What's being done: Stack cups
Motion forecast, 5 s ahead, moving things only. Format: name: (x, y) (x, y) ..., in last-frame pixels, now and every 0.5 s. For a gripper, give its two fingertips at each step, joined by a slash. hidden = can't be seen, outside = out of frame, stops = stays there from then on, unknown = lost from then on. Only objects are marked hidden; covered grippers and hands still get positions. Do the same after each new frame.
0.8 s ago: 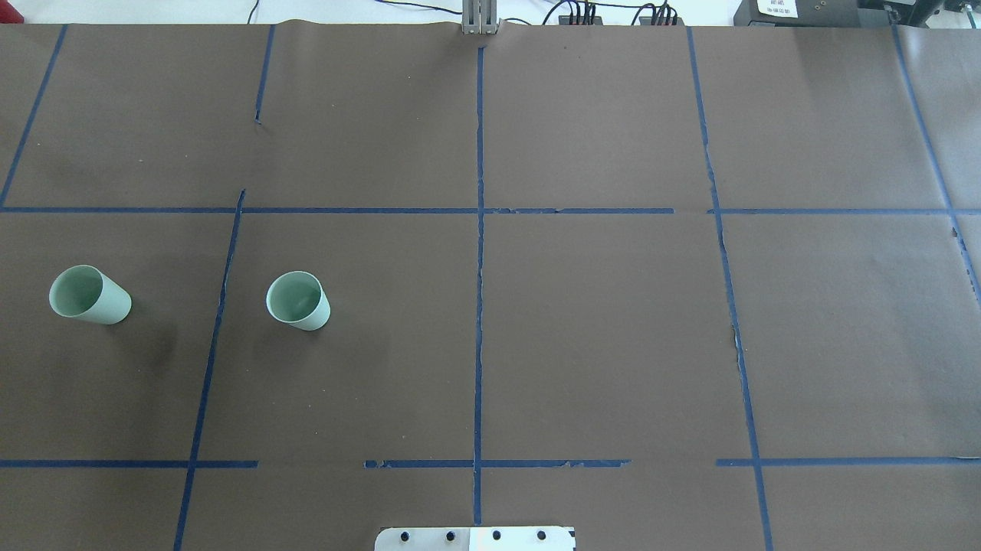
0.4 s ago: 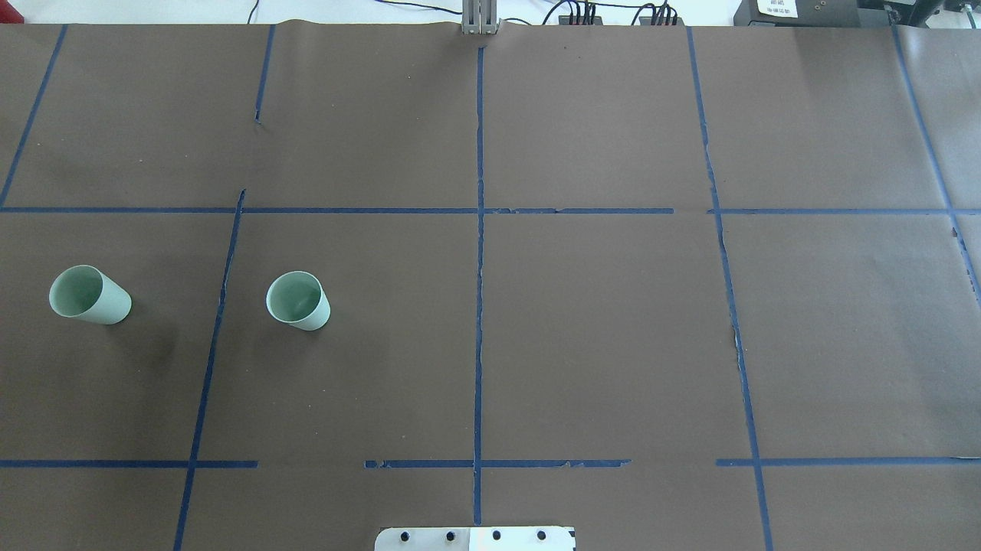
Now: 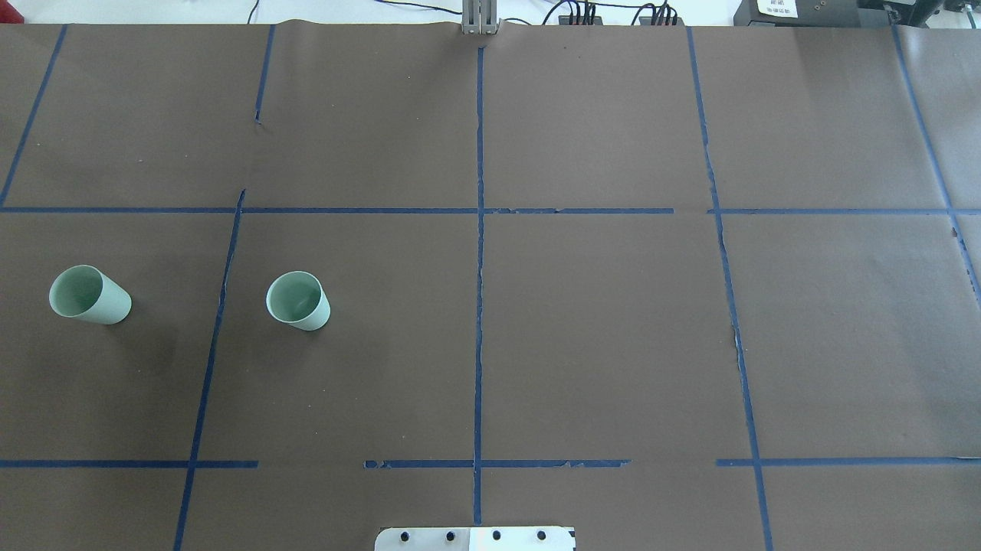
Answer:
pale green cup: (89, 295) (89, 295) (89, 295) (89, 295) (90, 295) (92, 290) (94, 278) (145, 263) (205, 251) (244, 262) (271, 269)
robot's left gripper: outside outside outside/(29, 262) (19, 295)/(74, 290) (39, 305)/(88, 302) (74, 302)/(78, 301) (73, 287)/(75, 287) (80, 262)/(82, 261) (195, 264)/(197, 264) (239, 278)/(240, 277) (247, 278)/(249, 278)

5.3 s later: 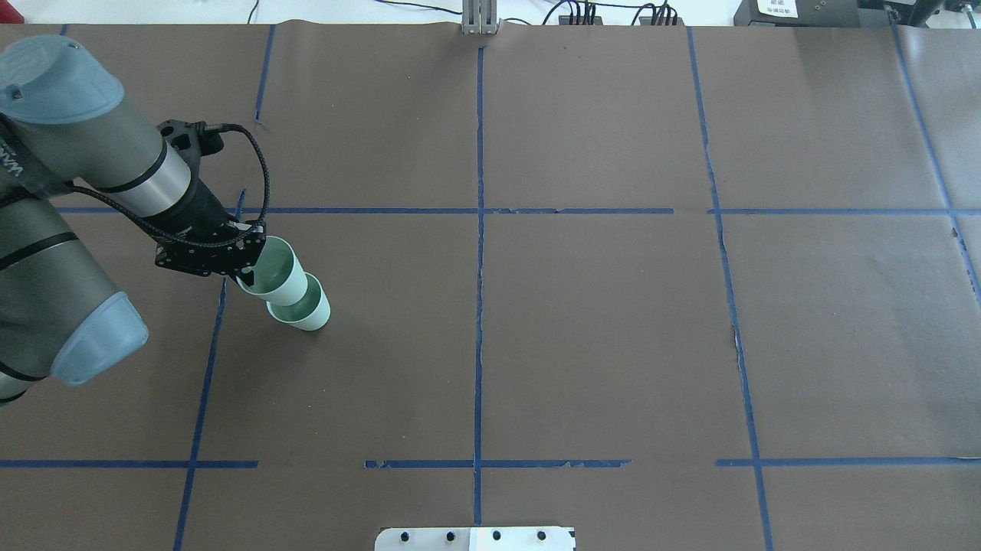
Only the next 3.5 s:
pale green cup: (271, 269) (291, 293) stops
robot's left gripper: (247, 279)/(249, 279) (239, 285)/(267, 279) (215, 283)/(279, 271) (152, 217)/(216, 215) outside/(20, 155) outside outside outside

